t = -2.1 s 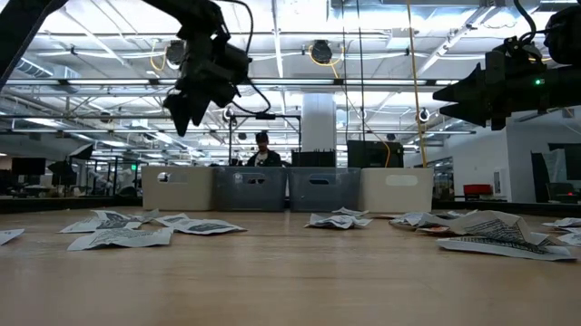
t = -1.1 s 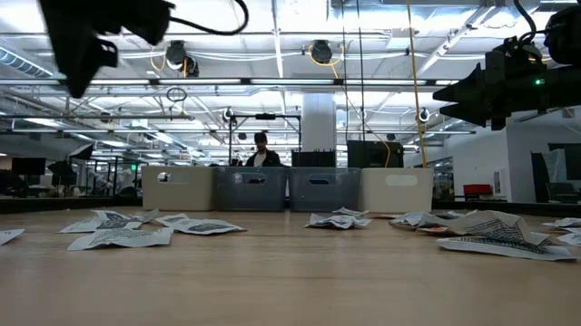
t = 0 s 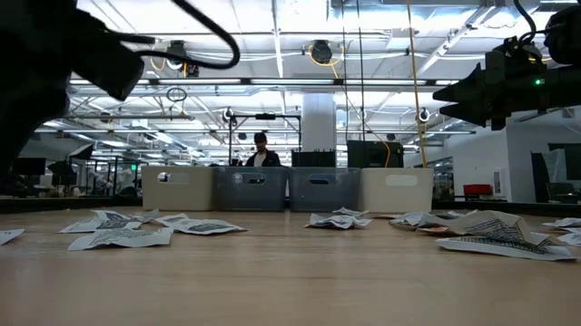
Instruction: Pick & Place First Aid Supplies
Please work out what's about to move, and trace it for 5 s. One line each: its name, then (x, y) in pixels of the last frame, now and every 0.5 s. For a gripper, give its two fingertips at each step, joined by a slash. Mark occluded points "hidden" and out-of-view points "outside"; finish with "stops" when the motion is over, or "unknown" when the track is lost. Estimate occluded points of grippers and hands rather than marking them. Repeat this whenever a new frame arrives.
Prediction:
white printed packet: (3, 237) (5, 234) (5, 227) (16, 171) (34, 83) (67, 79) (127, 113) (186, 135) (230, 154) (244, 186) (245, 201)
robot's left gripper: outside outside outside outside (20, 82)/(20, 82) (49, 77)/(49, 77) (142, 125)/(142, 125) (189, 136)/(189, 136) (232, 151)/(232, 151) (243, 180)/(245, 180) (241, 181)/(253, 178)

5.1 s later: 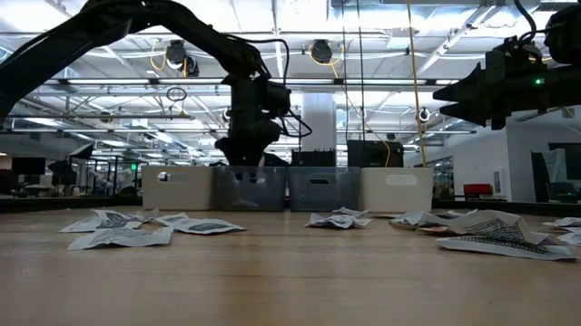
white printed packet: (208, 226) (208, 226) (208, 226) (208, 226) (208, 226) (208, 226) (209, 226) (211, 225) (200, 178) (182, 93) (211, 108)
robot's left gripper: (238, 179)/(252, 176) (237, 148)/(251, 142) (243, 139)/(244, 131) (241, 116)/(227, 100) (235, 105)/(213, 83) (220, 166)/(188, 154) (226, 220)/(192, 222) (215, 228)/(201, 230) (198, 206)/(197, 206) (181, 101)/(180, 100) (216, 110)/(215, 110)

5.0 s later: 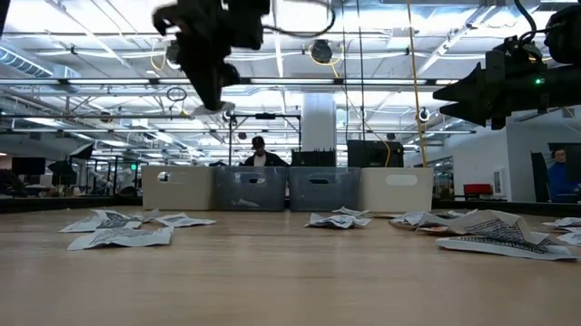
white printed packet: (212, 109) (214, 126) (217, 143) (237, 165) (254, 186) (256, 198) stops
robot's left gripper: (219, 112)/(218, 112) (216, 136)/(216, 136) (215, 147)/(215, 146) (245, 151)/(245, 150) (252, 188)/(252, 188) (250, 192)/(261, 189) (247, 192)/(261, 187) (247, 168)/(258, 161) (203, 158)/(198, 148) (183, 158)/(158, 148) (189, 159)/(150, 146)

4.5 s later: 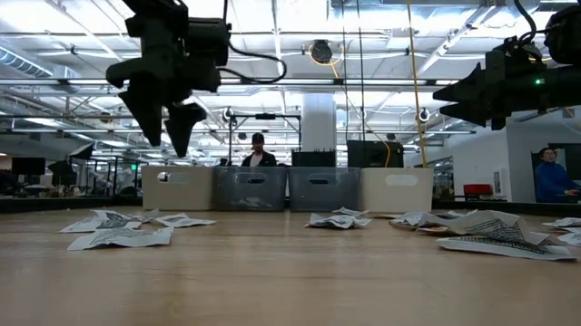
white printed packet: (183, 221) (183, 221) (183, 221) (183, 221) (183, 221) (188, 213) (197, 173) (201, 130) (212, 116) (240, 136) (257, 151)
robot's left gripper: (183, 158)/(158, 148) (189, 159)/(150, 146) (211, 147)/(167, 131) (207, 170)/(159, 161) (207, 224)/(159, 230) (194, 227)/(169, 229) (182, 221)/(179, 221) (196, 128)/(195, 127) (207, 131)/(207, 131) (245, 145)/(245, 145) (257, 155)/(257, 155)

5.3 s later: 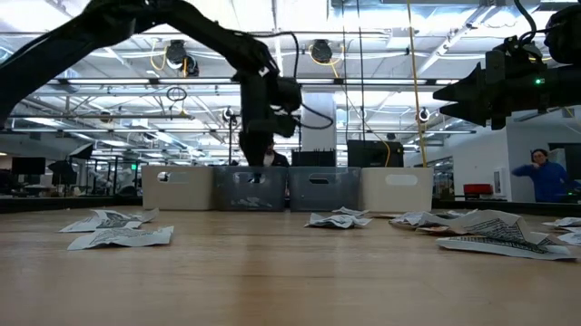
white printed packet: (257, 170) (257, 192) (257, 196) stops
robot's left gripper: (259, 178)/(259, 178) (257, 191)/(257, 191) (254, 191)/(258, 191) (250, 181)/(254, 181) (248, 158)/(251, 156) (269, 148)/(267, 145) (266, 129)/(249, 122) (219, 92)/(170, 54) (195, 117)/(142, 88) (184, 134)/(128, 109) (176, 210)/(111, 209)

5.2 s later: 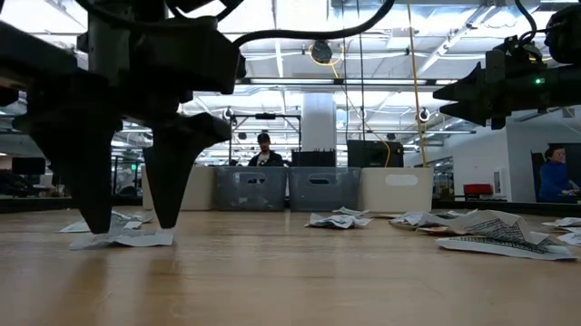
white printed packet: (123, 238) (136, 230) (159, 195) (182, 128) (205, 100) (220, 122) (230, 145) (234, 169) (237, 192) (237, 195) (236, 197)
robot's left gripper: (177, 227)/(113, 234) (165, 244)/(117, 253) (147, 234)/(144, 235) (191, 115)/(189, 114) (211, 111)/(210, 110) (232, 135)/(232, 134) (237, 152)/(237, 152) (237, 184)/(239, 184) (239, 179)/(244, 179) (230, 164)/(232, 161) (225, 161)/(223, 159)

